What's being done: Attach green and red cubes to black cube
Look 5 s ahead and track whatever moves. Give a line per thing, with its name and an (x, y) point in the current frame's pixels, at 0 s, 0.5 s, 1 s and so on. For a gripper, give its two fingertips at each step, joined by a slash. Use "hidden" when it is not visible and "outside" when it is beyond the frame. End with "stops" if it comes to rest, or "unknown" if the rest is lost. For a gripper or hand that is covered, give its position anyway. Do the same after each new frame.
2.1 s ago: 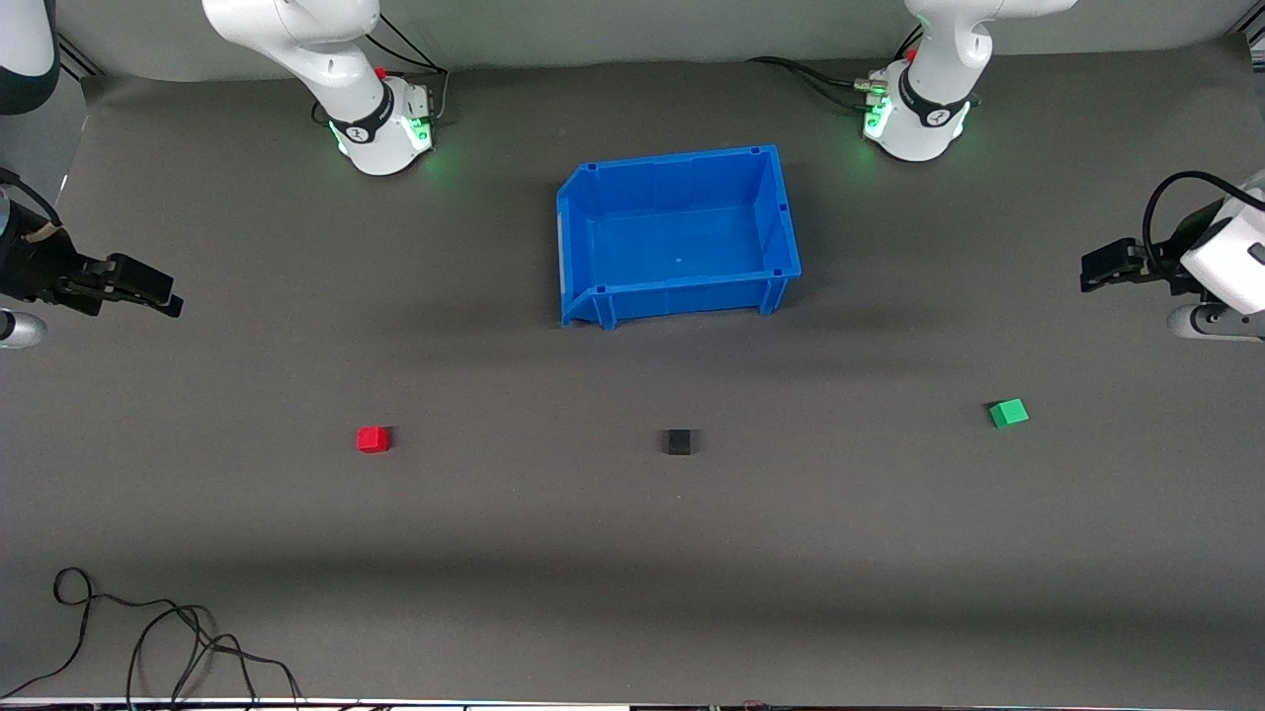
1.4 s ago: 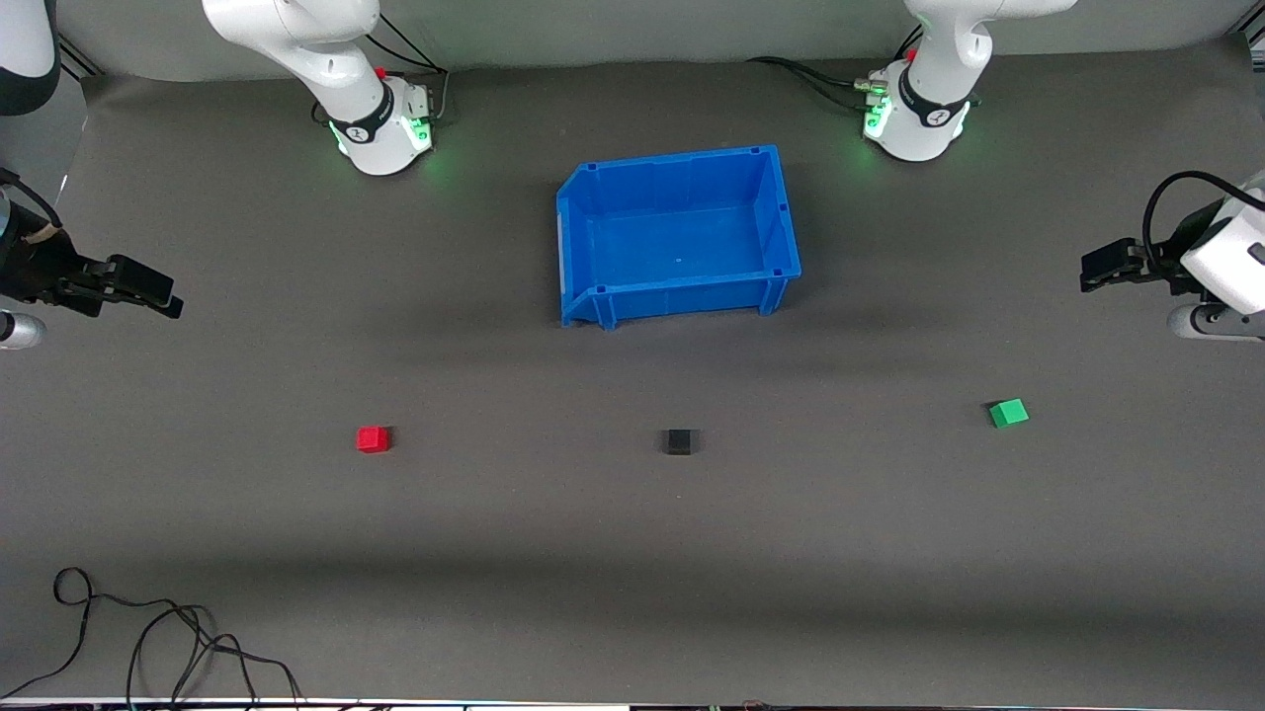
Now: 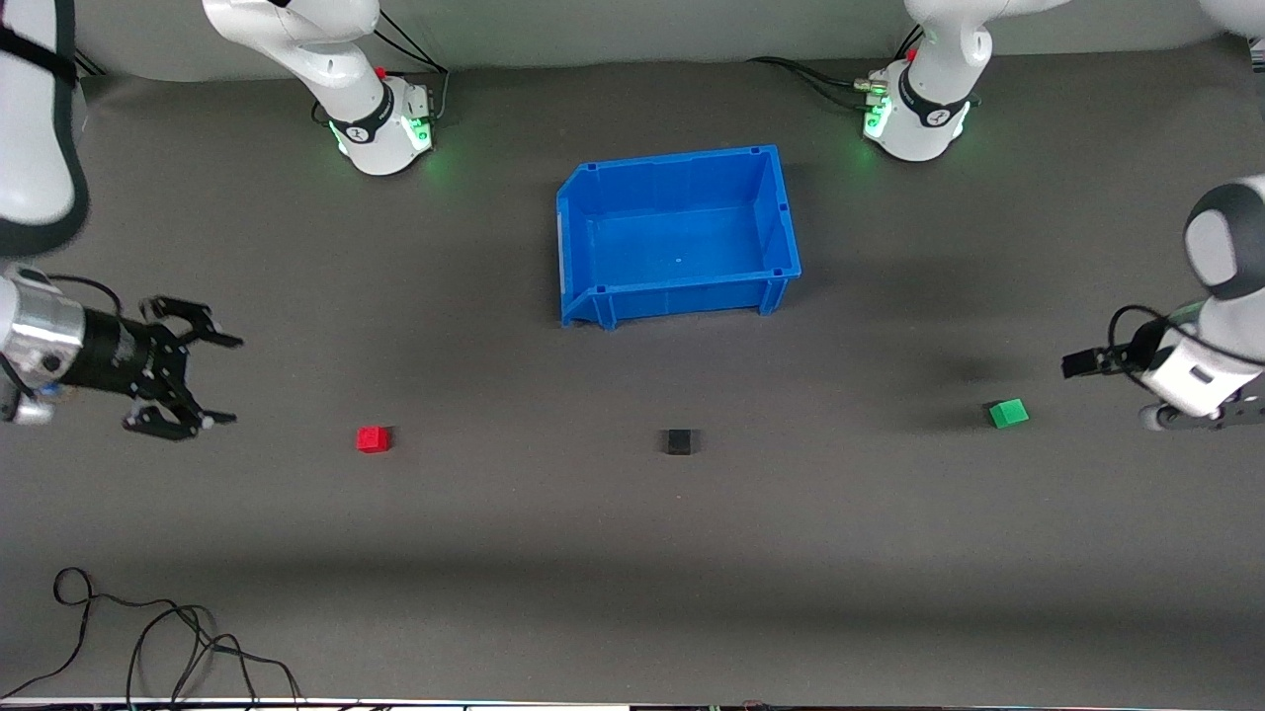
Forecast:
red cube: (372, 438) (372, 438) (372, 438) (372, 438) (372, 438) (372, 441) (409, 444) (475, 447) (532, 445) (585, 440) (639, 435)
green cube: (1008, 413) (1008, 413) (1008, 413) hidden hidden (993, 415) (922, 422) (815, 430) (766, 436) (741, 441) (715, 446)
robot's left gripper: (1069, 370)/(1133, 364) (1002, 410)/(1057, 397) (983, 424)/(1034, 411) (982, 425)/(1031, 413) (995, 423)/(1024, 416) (996, 426)/(1016, 418) (924, 433)/(936, 418) (805, 443)/(812, 423) (747, 453)/(751, 432) (720, 458)/(722, 437) (716, 459)/(717, 438)
robot's right gripper: (238, 346)/(231, 416) (314, 392)/(304, 452) (357, 411)/(349, 464) (364, 416)/(357, 466) (368, 418)/(362, 463) (370, 431)/(368, 452) (382, 435)/(380, 456) (466, 437)/(465, 460) (569, 436)/(565, 459) (625, 431)/(620, 453) (645, 427)/(641, 448)

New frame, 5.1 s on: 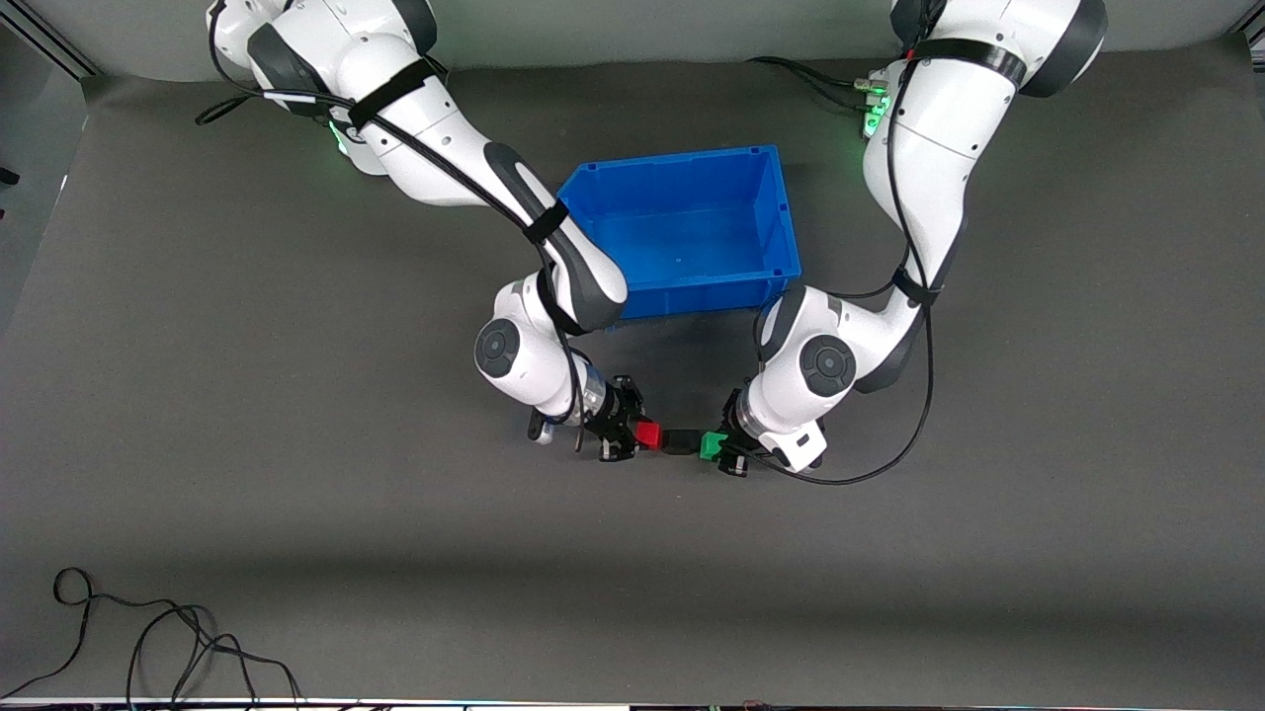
robot's left gripper: (715, 459)/(717, 438) (711, 462)/(713, 440) (711, 463)/(712, 441) (713, 473)/(717, 430) (748, 489)/(754, 435) (850, 447)/(877, 391) (981, 381)/(1031, 339) (1077, 318)/(1145, 299) (1057, 289)/(1130, 280) (1064, 298)/(1138, 292) (1061, 297)/(1135, 292)
robot's right gripper: (646, 427)/(642, 448) (652, 428)/(649, 449) (652, 432)/(649, 453) (658, 442)/(655, 463) (662, 440)/(660, 463) (665, 425)/(659, 476) (613, 396)/(614, 456) (434, 323)/(457, 387) (232, 293)/(274, 343) (109, 295)/(174, 315) (77, 305)/(151, 306)

